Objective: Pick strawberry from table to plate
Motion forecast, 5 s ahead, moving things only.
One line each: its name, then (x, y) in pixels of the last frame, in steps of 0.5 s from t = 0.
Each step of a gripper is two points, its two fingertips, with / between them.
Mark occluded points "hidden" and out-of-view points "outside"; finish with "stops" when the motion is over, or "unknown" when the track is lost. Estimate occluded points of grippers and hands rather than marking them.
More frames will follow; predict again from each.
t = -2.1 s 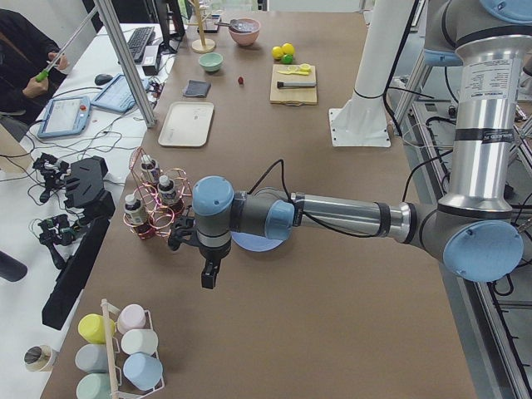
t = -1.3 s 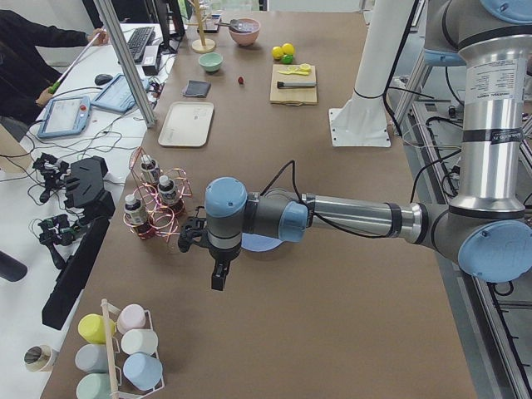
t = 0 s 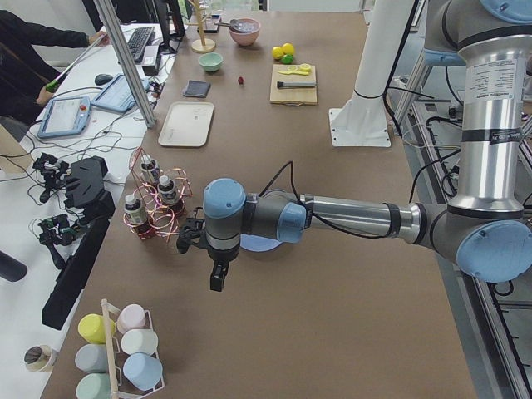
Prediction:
robot's left gripper: (219, 287)/(228, 258) (220, 289)/(229, 260) (220, 288)/(228, 259) (219, 288)/(227, 259) (220, 289)/(228, 260) (220, 288)/(229, 259) (220, 286)/(228, 258) (208, 273)/(220, 246) (195, 271)/(211, 246) (194, 266)/(206, 240) (203, 260)/(212, 234)
robot's right gripper: (261, 11)/(260, 4) (260, 10)/(259, 4) (259, 10)/(258, 3) (259, 10)/(258, 3) (258, 10)/(257, 3) (257, 10)/(257, 3) (257, 9)/(256, 3) (257, 9)/(256, 3) (253, 9)/(251, 3) (245, 14)/(244, 8) (244, 20)/(242, 14)

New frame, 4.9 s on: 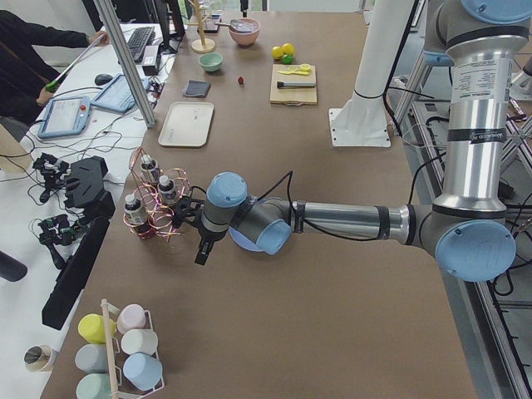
blue plate: (258, 225) (258, 225) (258, 225) (258, 225) (254, 221) (254, 208) (255, 186) (242, 158) (245, 137) (256, 121) (268, 115)
robot's left gripper: (200, 260)/(210, 234) (214, 258)/(221, 232) (228, 251)/(233, 227) (236, 257)/(241, 235) (243, 252)/(245, 244) (248, 244)/(248, 243) (250, 218)/(250, 217) (232, 186)/(232, 185) (242, 153)/(242, 152) (257, 135)/(257, 134) (271, 132)/(271, 131)
robot's right gripper: (245, 19)/(243, 13) (241, 27)/(241, 22) (240, 34)/(241, 29) (240, 36)/(241, 30) (239, 35)/(241, 30) (239, 35)/(241, 30) (238, 35)/(240, 30) (238, 40)/(240, 34) (241, 53)/(242, 46) (242, 65)/(242, 57) (243, 72)/(243, 64)

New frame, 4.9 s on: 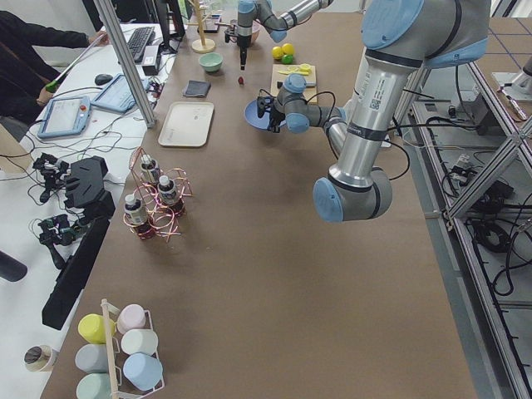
robot's left gripper: (269, 131)/(269, 131) (273, 135)/(273, 134) (275, 136)/(275, 133) (271, 139)/(270, 122) (268, 138)/(267, 121) (265, 138)/(263, 121) (251, 140)/(250, 122) (237, 146)/(239, 129) (233, 157)/(235, 140) (228, 179)/(234, 161) (220, 208)/(229, 189)
robot's right gripper: (242, 71)/(243, 63) (244, 77)/(244, 68) (243, 80)/(244, 71) (242, 82)/(242, 73) (240, 84)/(240, 75) (240, 84)/(240, 80) (236, 81)/(237, 78) (234, 78)/(235, 75) (237, 80)/(237, 77) (243, 89)/(244, 86) (256, 103)/(256, 99)

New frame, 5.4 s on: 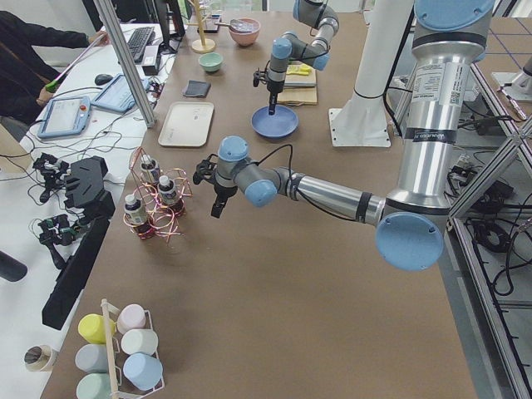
robot's left gripper: (217, 217)/(227, 198) (214, 221)/(224, 202) (216, 226)/(225, 206) (216, 228)/(225, 208) (215, 243)/(226, 222) (210, 260)/(223, 238) (203, 271)/(217, 247) (201, 275)/(214, 251) (203, 280)/(215, 255) stops
robot's right gripper: (271, 116)/(271, 112) (277, 121)/(277, 117) (274, 127)/(275, 122) (274, 123)/(274, 115) (264, 95)/(267, 85) (257, 56)/(257, 46) (258, 29)/(257, 20) (259, 14)/(257, 7) stops

